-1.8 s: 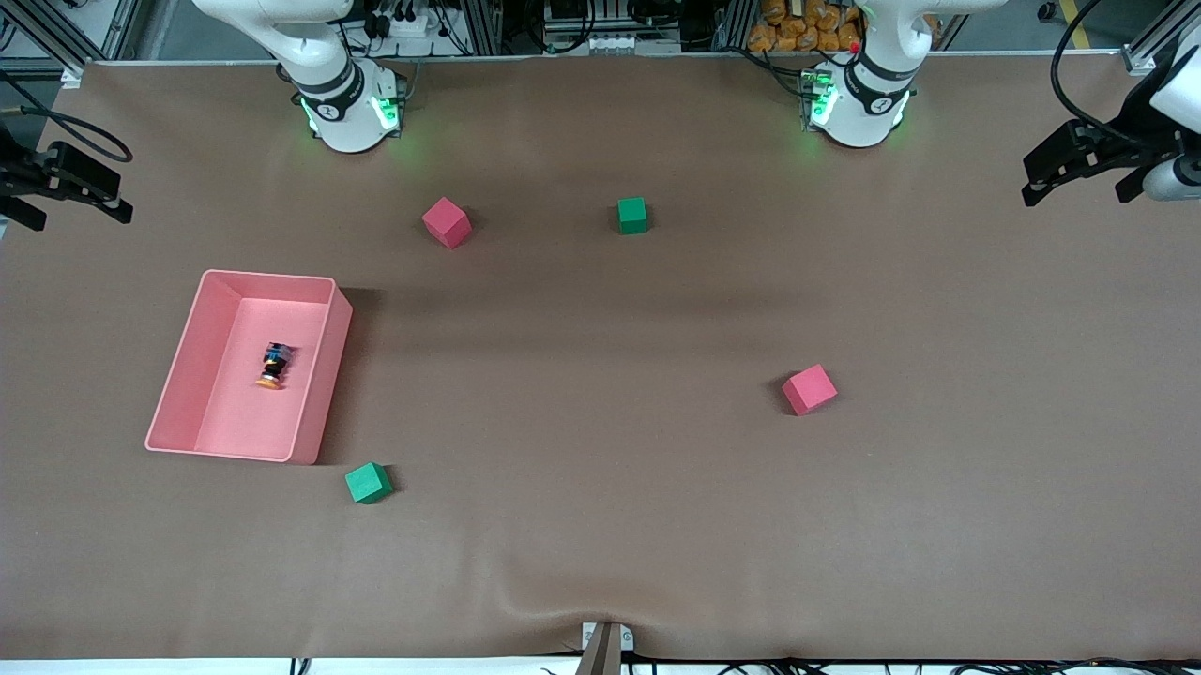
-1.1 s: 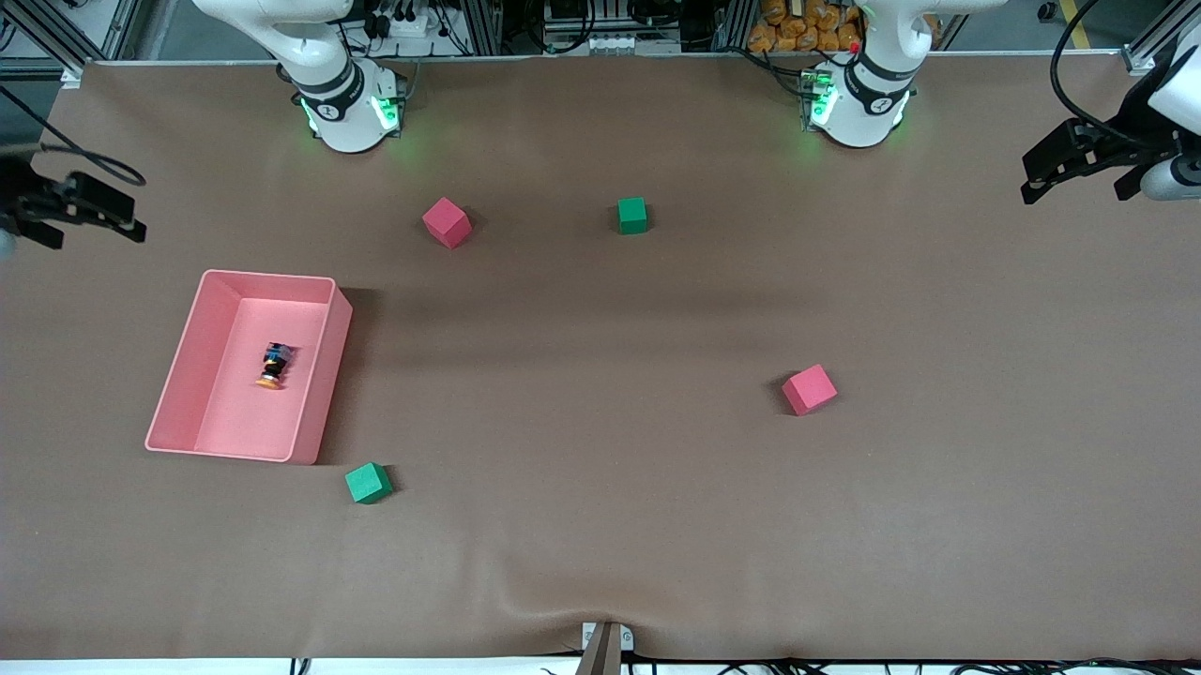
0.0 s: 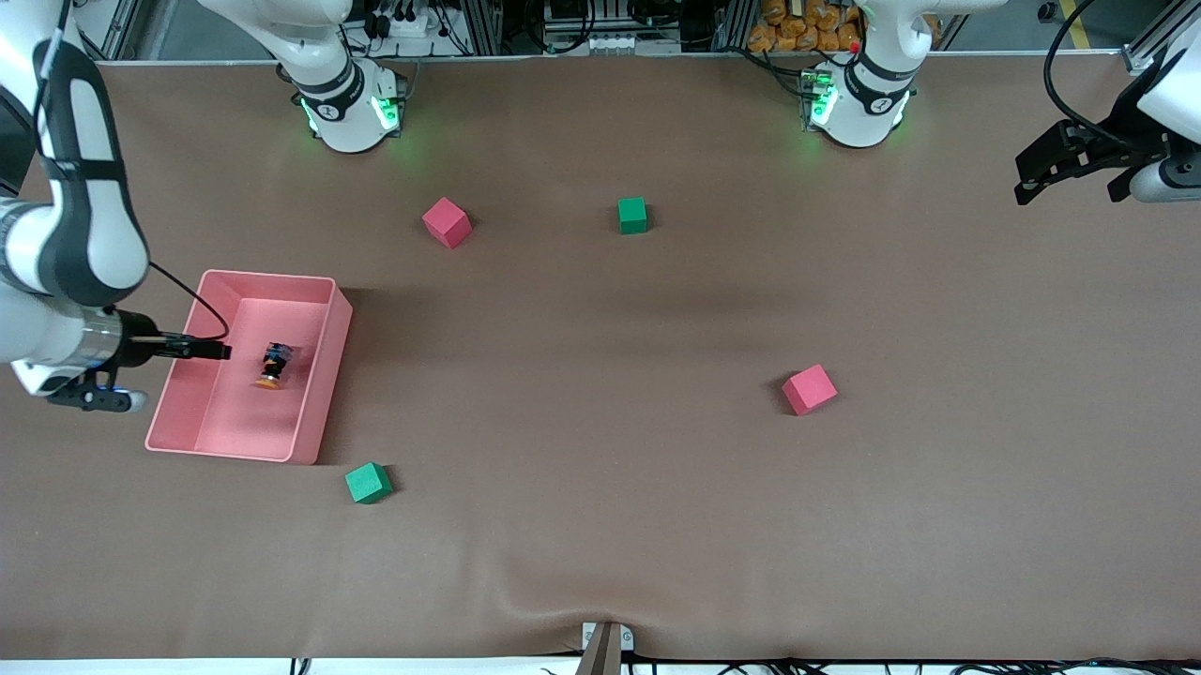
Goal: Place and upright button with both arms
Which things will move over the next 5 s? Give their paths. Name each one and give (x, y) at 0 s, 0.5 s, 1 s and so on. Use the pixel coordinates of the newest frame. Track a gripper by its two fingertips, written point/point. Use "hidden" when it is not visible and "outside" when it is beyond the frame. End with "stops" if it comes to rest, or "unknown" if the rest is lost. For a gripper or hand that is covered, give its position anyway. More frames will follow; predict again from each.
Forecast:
black push button with orange cap: (274, 366) (274, 366) (272, 366) (270, 366) (262, 362) (350, 368) (449, 375) (561, 367) (636, 349) hidden hidden
robot's right gripper: (178, 346)/(226, 351) (236, 351)/(279, 357) (248, 361)/(290, 366) (261, 366)/(287, 370) (260, 364)/(275, 366) (225, 361)/(241, 363) (374, 375)/(392, 380) (580, 373)/(597, 376) (624, 351)/(640, 351) (624, 344)/(645, 342) (585, 362)/(637, 361)

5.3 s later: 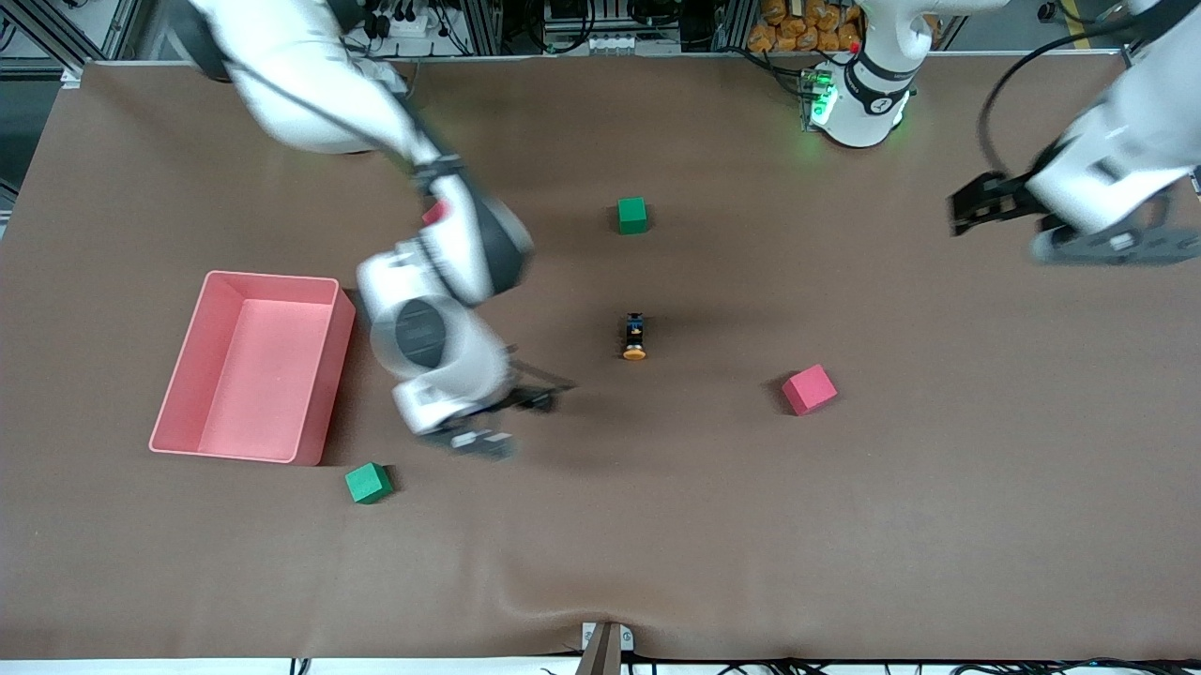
robot's left gripper: (961, 229)/(1041, 229) (781, 252)/(849, 249) (677, 282)/(734, 280) (638, 330)/(689, 326) (614, 334)/(657, 329) (611, 331)/(650, 327) (613, 319)/(645, 317) (622, 319)/(649, 317) (630, 321)/(646, 320) (625, 323)/(642, 321) (591, 340)/(609, 336)
robot's right gripper: (490, 395)/(544, 405) (299, 381)/(352, 408) (161, 307)/(217, 336) (133, 246)/(192, 266) (83, 245)/(152, 256) (58, 241)/(135, 250) (57, 227)/(135, 236) (56, 226)/(134, 235) (60, 221)/(138, 230) stops

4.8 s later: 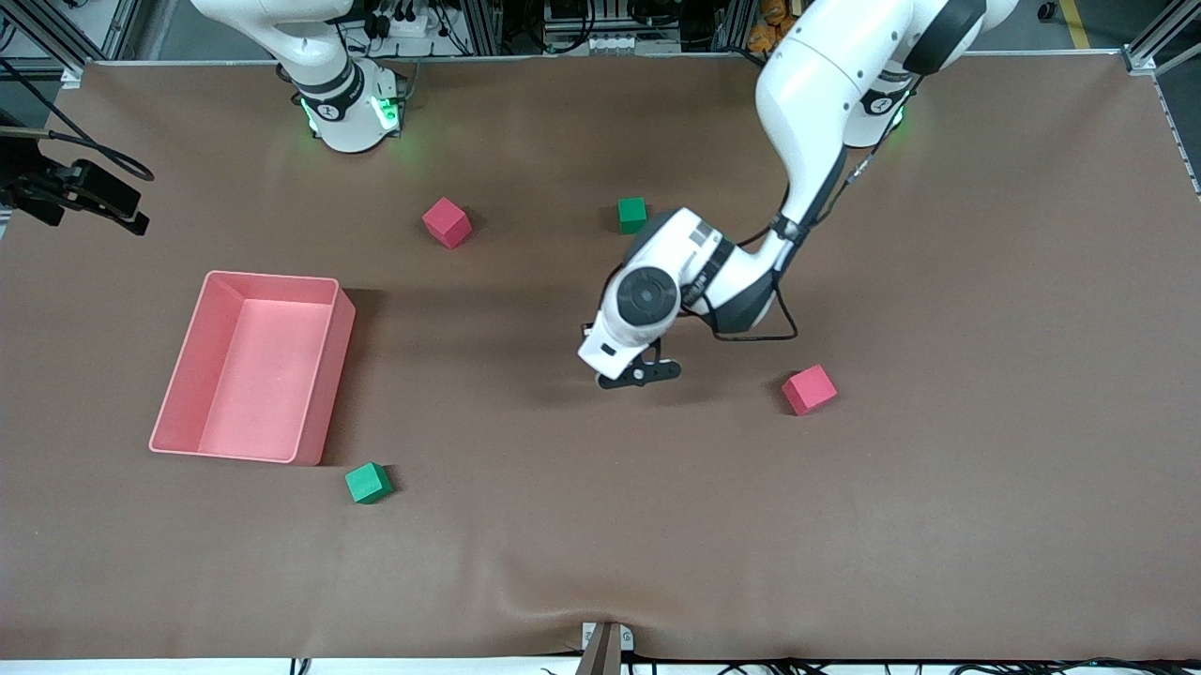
robot's left gripper: (609, 335)/(626, 333) (564, 339)/(581, 334) (552, 348)/(570, 343) (550, 368)/(568, 365) (556, 371)/(573, 369) (550, 361)/(578, 358) (532, 314)/(577, 300) (552, 253)/(597, 232) (676, 242)/(744, 228) (834, 238)/(915, 236) (952, 217)/(1034, 214)

